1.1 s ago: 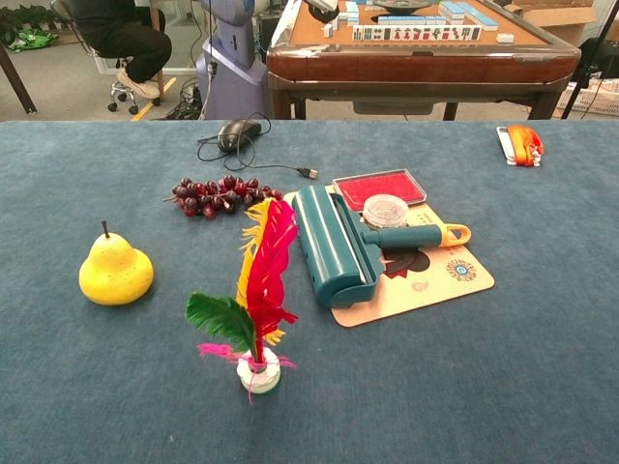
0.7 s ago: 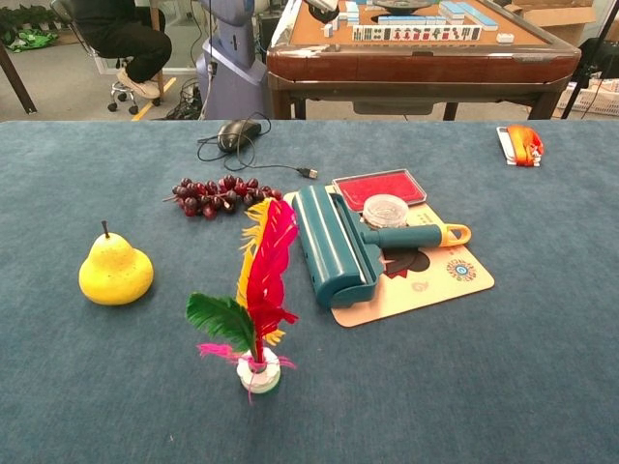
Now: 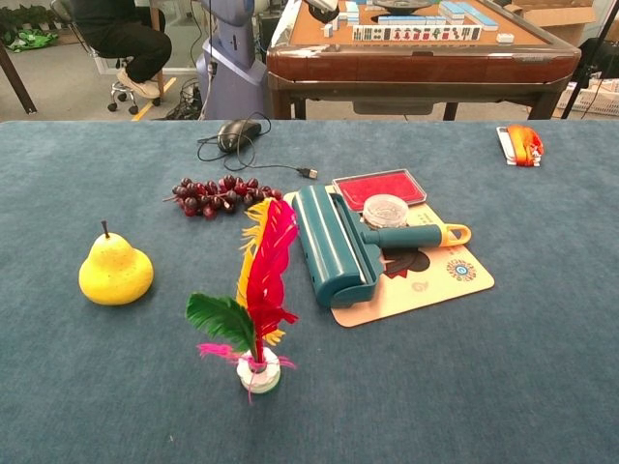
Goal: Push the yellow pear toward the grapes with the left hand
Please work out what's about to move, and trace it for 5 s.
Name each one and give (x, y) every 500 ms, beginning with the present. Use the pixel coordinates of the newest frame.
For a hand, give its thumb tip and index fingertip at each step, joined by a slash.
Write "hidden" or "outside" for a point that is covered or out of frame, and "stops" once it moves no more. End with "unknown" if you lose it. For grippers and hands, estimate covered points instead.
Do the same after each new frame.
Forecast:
yellow pear: (115, 270) (115, 270) (115, 270) (115, 270) (115, 270) (120, 268) (135, 261) (156, 252) (168, 244) stops
white five-fingered robot hand: outside outside (28, 265)/(18, 199) (55, 276)/(57, 213) (69, 277)/(76, 217) (85, 283)/(93, 224) (104, 279)/(112, 222) (124, 265)/(129, 209) (143, 262)/(148, 207) (160, 260)/(164, 204) (148, 256)/(153, 199)

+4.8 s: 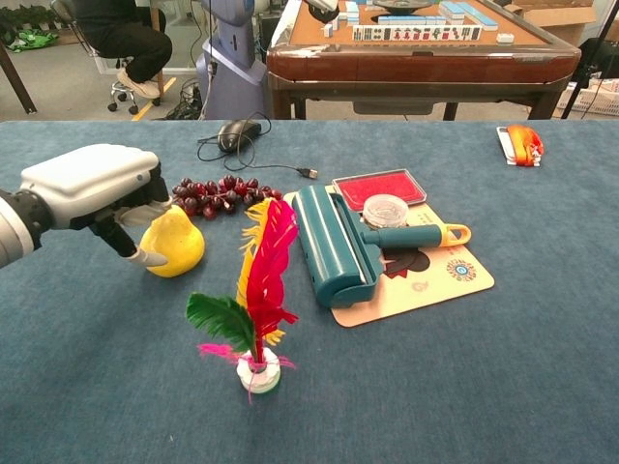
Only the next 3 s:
yellow pear: (171, 242) (171, 242) (186, 241) (202, 240) stops
white five-fingered robot hand: (165, 260)/(170, 202) (114, 249)/(118, 194) (144, 243)/(146, 188) (169, 243)/(171, 187) (179, 248)/(182, 191) (99, 237)/(98, 171) outside

